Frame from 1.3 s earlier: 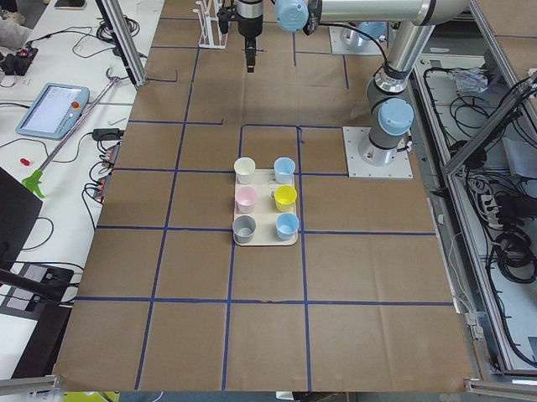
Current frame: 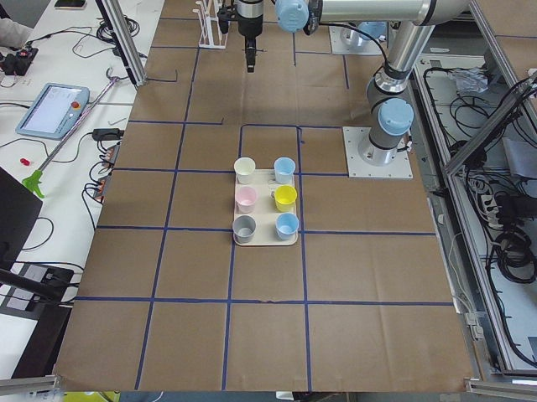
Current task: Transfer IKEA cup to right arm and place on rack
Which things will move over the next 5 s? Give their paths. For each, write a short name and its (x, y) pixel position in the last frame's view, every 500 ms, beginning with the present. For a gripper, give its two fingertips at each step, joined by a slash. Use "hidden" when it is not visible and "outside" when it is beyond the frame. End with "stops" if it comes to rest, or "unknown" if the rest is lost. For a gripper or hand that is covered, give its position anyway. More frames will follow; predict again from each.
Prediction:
cream cup: (244, 170) (244, 170) (244, 170) (244, 170) (244, 170) (244, 170) (244, 170) (244, 167) (245, 161) (246, 154) (236, 130)
robot's left gripper: (251, 72)/(250, 55) (247, 78)/(248, 61) (245, 117)/(247, 97) (252, 138)/(254, 117) (250, 152)/(252, 132) (244, 161)/(246, 142) (244, 169)/(246, 151) (243, 170)/(246, 153) (246, 162)/(246, 161) (248, 150)/(248, 149) (239, 116)/(239, 115)
robot's right gripper: outside outside outside outside outside outside outside outside (251, 11)/(252, 6) (244, 10)/(247, 13) outside/(251, 13)

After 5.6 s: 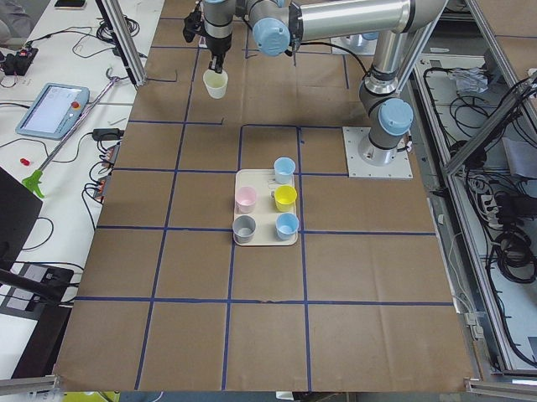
cream cup: (216, 84) (216, 60) (216, 37) (225, 31) (240, 32) (245, 31) stops
robot's left gripper: (217, 70)/(218, 70) (203, 37)/(203, 36) (219, 24)/(220, 24) (242, 29)/(242, 29) (254, 29)/(255, 29) (255, 29)/(256, 28) (258, 27)/(258, 27) (258, 26)/(258, 26) (257, 26)/(258, 26) (256, 26)/(258, 25) (248, 30)/(263, 22)
robot's right gripper: outside/(256, 15) outside/(258, 16) (256, 2)/(264, 21) (254, 10)/(263, 28) (249, 12)/(260, 30) (245, 10)/(256, 29) (239, 14)/(251, 34) (235, 16)/(247, 35) (235, 20)/(246, 37) stops

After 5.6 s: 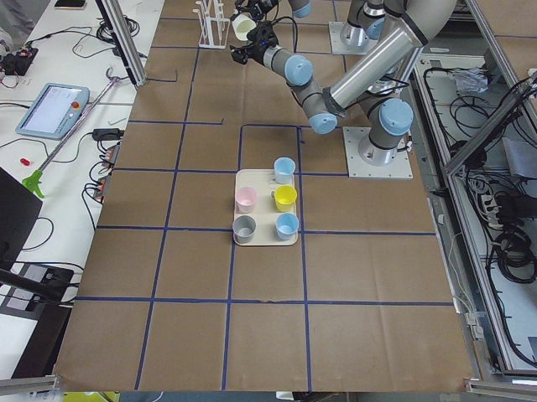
cream cup: (244, 27) (226, 14) (212, 5) hidden hidden hidden hidden (197, 10) (196, 17) stops
robot's left gripper: (230, 48)/(249, 34) (208, 72)/(220, 52) (203, 79)/(207, 59) (235, 74)/(233, 55) (252, 71)/(250, 53) (266, 90)/(266, 71) (284, 119)/(284, 99) (282, 138)/(283, 119) (286, 158)/(287, 139) (284, 167)/(285, 148) (284, 170)/(285, 151)
robot's right gripper: (231, 20)/(239, 34) (212, 1)/(219, 13) outside outside outside outside (184, 1)/outside (187, 6)/outside (187, 5)/outside outside outside

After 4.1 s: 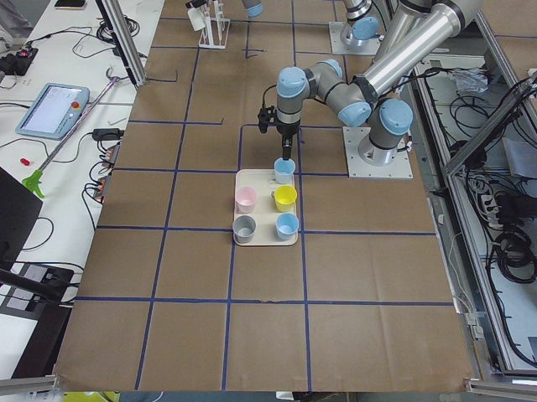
light blue cup: (284, 170) (284, 170) (284, 171) (282, 169) (265, 148) (242, 115) (210, 65) (206, 46) (214, 40) (221, 34) (228, 31)
robot's left gripper: (286, 161)/(286, 142) (284, 169)/(285, 149) (285, 171)/(285, 153) (285, 165)/(285, 163) (272, 151)/(272, 150) (241, 100)/(241, 100) (214, 57)/(215, 57) (203, 34)/(204, 33) (215, 30)/(216, 30) (236, 33)/(236, 33) (246, 32)/(246, 32)
robot's right gripper: (187, 4)/outside outside outside outside outside outside outside/(241, 9) outside/(241, 10) outside/(241, 11) outside/(242, 13) outside/(243, 16)

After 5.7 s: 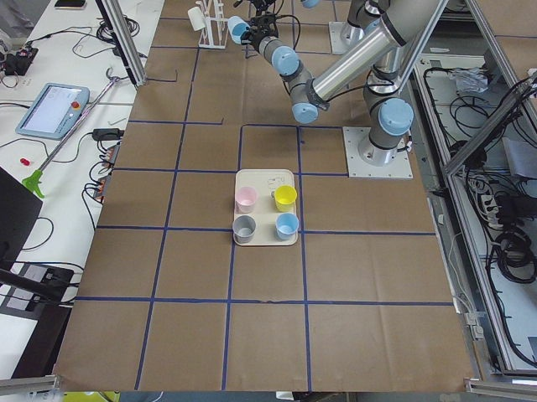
light blue cup: (238, 29) (238, 29) (238, 29) (238, 29) (239, 29) (239, 29) (236, 26) (232, 21) (224, 13) hidden hidden
robot's left gripper: (248, 29)/(249, 29) (248, 29)/(249, 29) (248, 29)/(249, 29) (248, 29)/(249, 29) (248, 29)/(249, 29) (248, 28)/(249, 28) (243, 29)/(254, 26) (228, 43)/(248, 34) (208, 61)/(226, 46) (191, 78)/(200, 58) (221, 78)/(221, 60)
robot's right gripper: (235, 8)/(248, 26) (234, 8)/(247, 27) (232, 12)/(246, 30) (228, 16)/(242, 34) (228, 18)/(241, 35) (228, 22)/(239, 35) (229, 22)/(239, 34) (226, 19)/(237, 32) (213, 2)/(222, 15) outside outside

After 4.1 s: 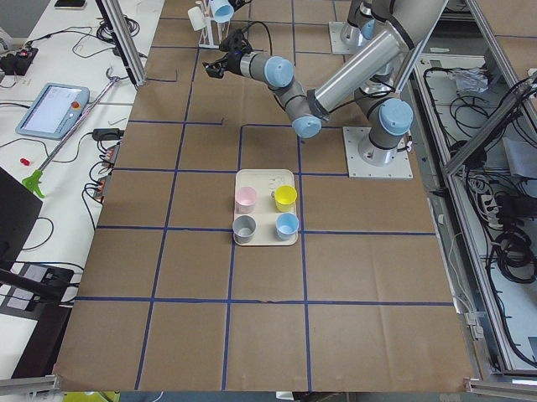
light blue cup: (221, 9) hidden hidden hidden hidden hidden hidden hidden hidden hidden (201, 4)
robot's left gripper: (200, 67)/(215, 50) (195, 80)/(201, 60) (231, 75)/(231, 57) (246, 72)/(246, 55) stops
robot's right gripper: outside/(218, 8) outside outside outside outside outside outside outside outside outside outside

